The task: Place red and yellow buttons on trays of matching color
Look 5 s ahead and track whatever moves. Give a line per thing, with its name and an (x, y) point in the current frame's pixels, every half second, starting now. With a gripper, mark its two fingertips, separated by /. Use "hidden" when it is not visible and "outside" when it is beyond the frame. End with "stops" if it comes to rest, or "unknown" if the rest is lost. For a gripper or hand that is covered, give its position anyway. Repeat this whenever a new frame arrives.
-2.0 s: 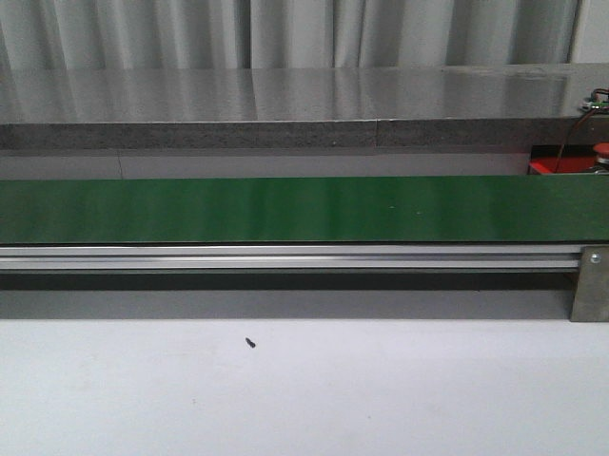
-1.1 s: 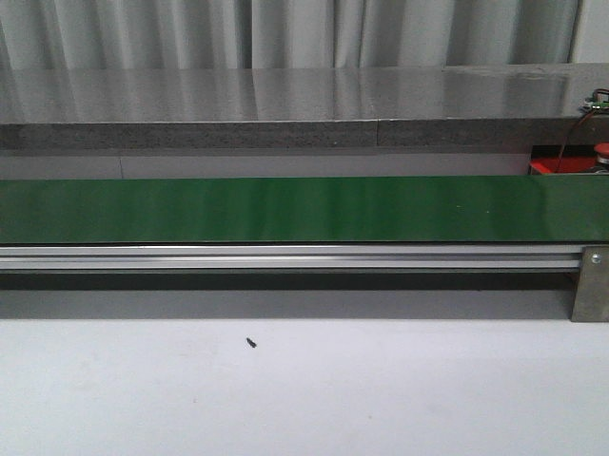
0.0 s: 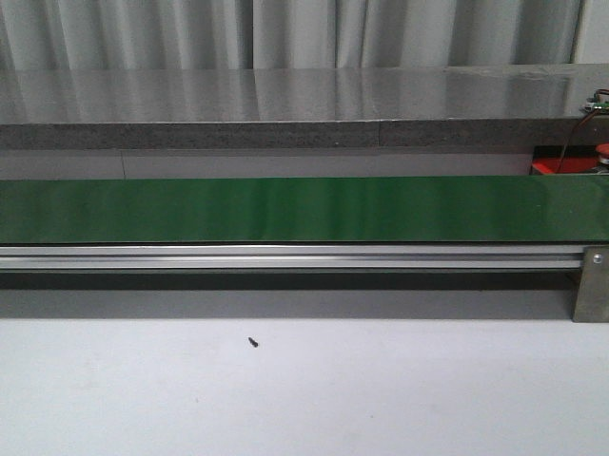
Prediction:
yellow push button: hidden hidden hidden hidden hidden hidden (8, 176) (41, 176) (78, 176) (117, 175) (155, 175)

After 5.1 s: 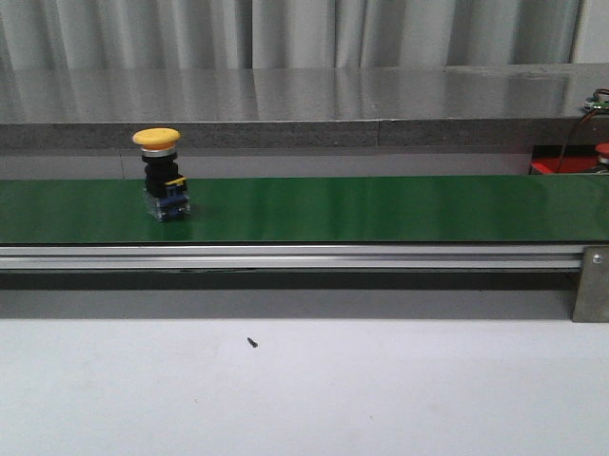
yellow push button: (163, 175) (202, 174) (238, 174) (274, 174) (310, 174) (348, 173) (384, 173) (422, 173) (460, 173) (500, 172) (536, 173)
yellow push button: hidden hidden hidden hidden hidden hidden (19, 173) (39, 173) (74, 173) (112, 172) (146, 172)
robot's right gripper: outside outside outside outside outside outside outside outside outside outside (530, 132)/(586, 129)

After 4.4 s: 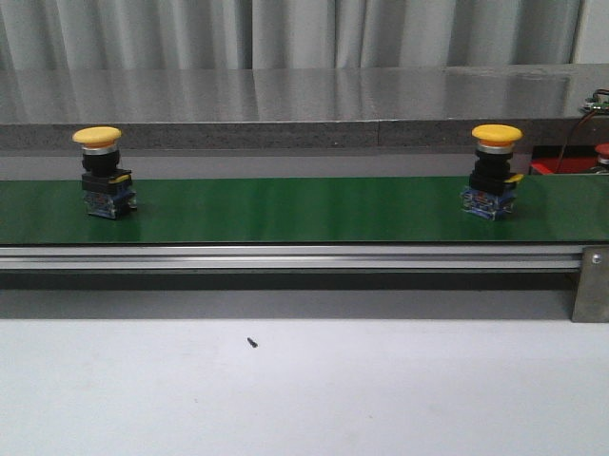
yellow push button: (493, 172) (529, 173) (558, 174) hidden hidden hidden hidden hidden hidden hidden hidden
yellow push button: (105, 172) (139, 172) (173, 172) (208, 172) (244, 172) (283, 171) (321, 171) (360, 171) (398, 170) (436, 170) (472, 168)
robot's right gripper: outside (540, 120)/(598, 119) (539, 176)/(569, 173) outside outside outside outside outside outside (457, 147)/(500, 138) (437, 160)/(469, 152)

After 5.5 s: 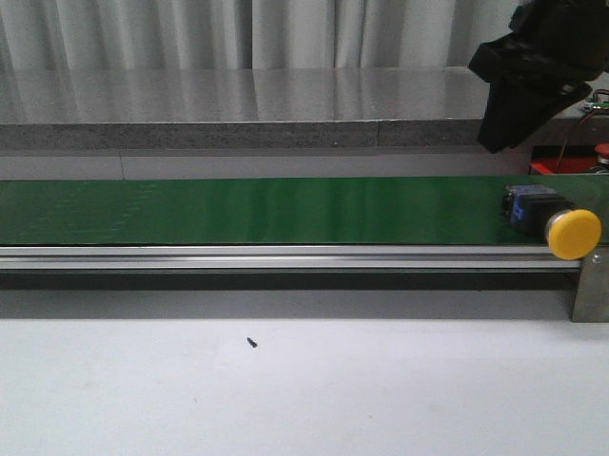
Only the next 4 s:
yellow push button: (552, 220) (586, 219) (607, 219) (607, 218) hidden hidden hidden hidden hidden
robot's right gripper: (492, 146)/(510, 143) (523, 154)/(569, 153) (576, 215)/outside outside outside outside outside outside outside

